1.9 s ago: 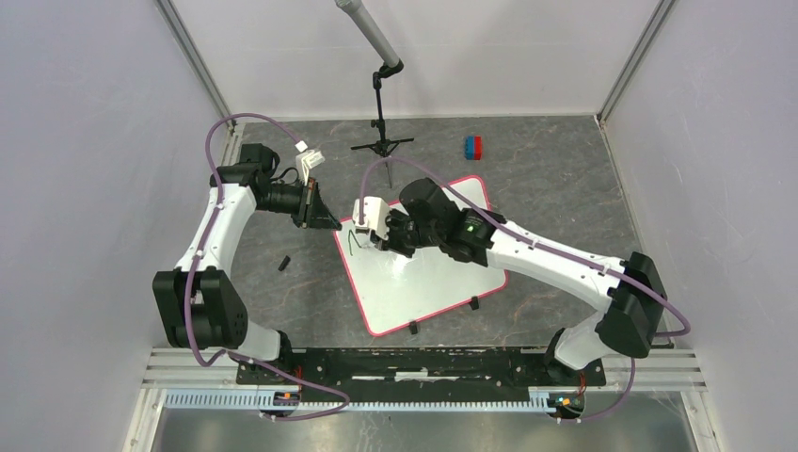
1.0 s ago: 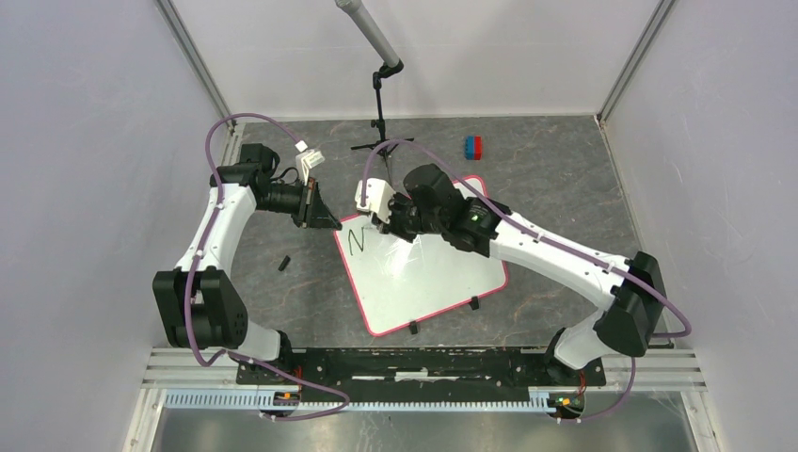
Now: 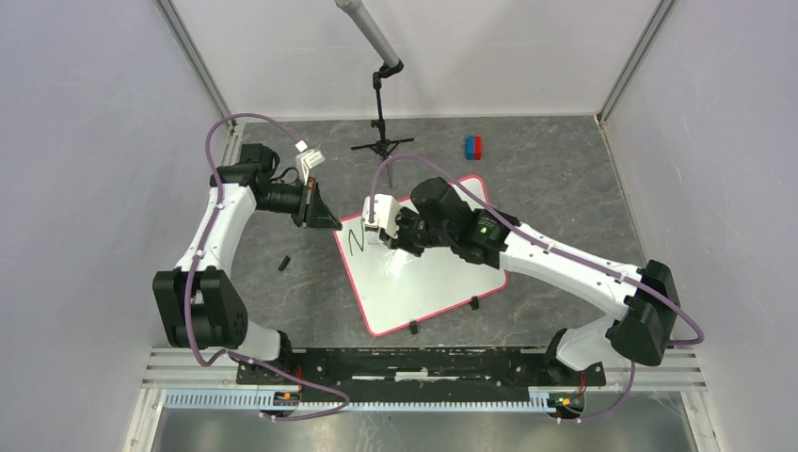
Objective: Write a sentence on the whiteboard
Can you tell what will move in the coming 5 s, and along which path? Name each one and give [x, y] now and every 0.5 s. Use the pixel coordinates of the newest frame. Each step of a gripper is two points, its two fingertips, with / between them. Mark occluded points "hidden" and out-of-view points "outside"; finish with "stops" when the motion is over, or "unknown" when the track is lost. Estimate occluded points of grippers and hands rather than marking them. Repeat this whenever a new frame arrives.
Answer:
white marker pen: [383, 242] [382, 241] [382, 239] [382, 234] [381, 237] [380, 244] [384, 243] [388, 235] [390, 236] [392, 238] [395, 231]
robot's right gripper: [386, 239]/[386, 237] [386, 238]/[387, 236] [389, 234]/[390, 232] [391, 228]/[392, 225] [385, 231]/[385, 228] [388, 241]/[388, 238] [392, 239]/[392, 236] [394, 231]/[395, 228] [395, 229]/[396, 227] [400, 236]/[400, 234] [401, 222]/[402, 220]

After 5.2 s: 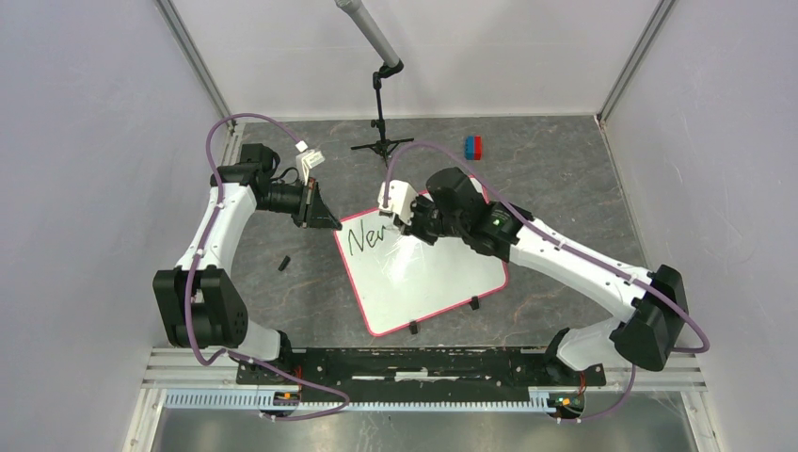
white marker pen: [397, 228] [397, 229] [398, 225] [401, 221] [411, 223] [416, 224] [414, 224] [415, 219] [419, 220] [419, 238] [411, 228]
robot's right gripper: [402, 225]/[403, 223] [406, 233]/[407, 231] [404, 219]/[405, 217] [405, 221]/[406, 218] [414, 219]/[414, 217] [422, 224]/[423, 221] [419, 225]/[420, 222] [424, 213]/[425, 211] [424, 214]/[425, 212] [427, 240]/[428, 238] [412, 228]/[412, 226]

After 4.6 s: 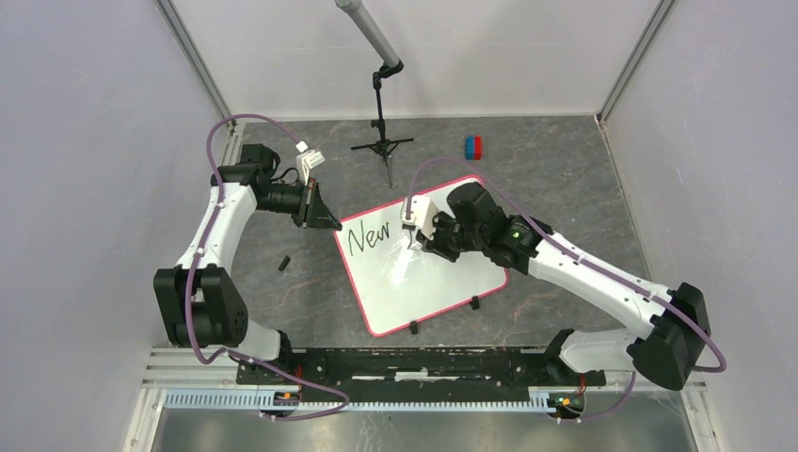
white marker pen: [418, 245] [408, 221] [414, 211] [421, 216] [422, 221] [420, 223] [421, 229] [425, 229] [422, 223] stops
robot's right gripper: [423, 246]/[424, 243] [412, 220]/[412, 218] [419, 211]/[420, 209] [426, 214]/[427, 212] [430, 220]/[431, 218] [428, 221]/[429, 218] [430, 227]/[431, 225] [435, 225]/[435, 223] [432, 220]/[433, 218] stops

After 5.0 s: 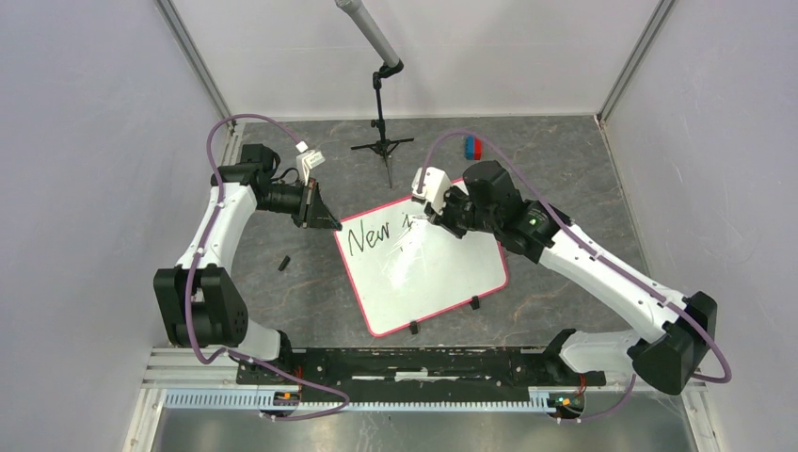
white marker pen: [425, 217] [426, 218] [425, 218] [427, 216] [429, 215] [431, 214] [436, 224] [431, 240] [438, 227] [449, 216] [447, 214]
robot's right gripper: [430, 216]/[431, 214] [433, 216]/[434, 214] [434, 215]/[435, 213] [436, 215]/[437, 213] [439, 218]/[440, 215] [439, 209]/[440, 207] [443, 220]/[444, 218] [440, 245]/[441, 243] [438, 227]/[439, 225] [453, 215]/[455, 213] [450, 214]/[451, 212]

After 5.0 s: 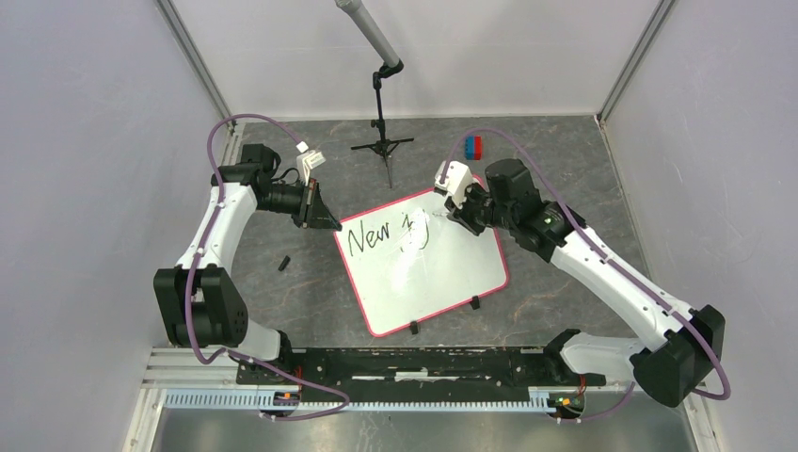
white marker pen: [446, 214] [445, 213] [443, 212] [441, 211] [442, 215] [443, 218] [447, 223] [443, 225] [451, 217] [460, 209] [465, 205]
robot's right gripper: [449, 214]/[451, 212] [449, 213]/[450, 211] [447, 213]/[448, 211] [447, 211]/[448, 209] [444, 212]/[445, 210] [447, 218]/[448, 216] [453, 222]/[454, 220] [444, 233]/[445, 231] [457, 214]/[458, 212] [462, 210]/[463, 208] [471, 204]/[472, 202]

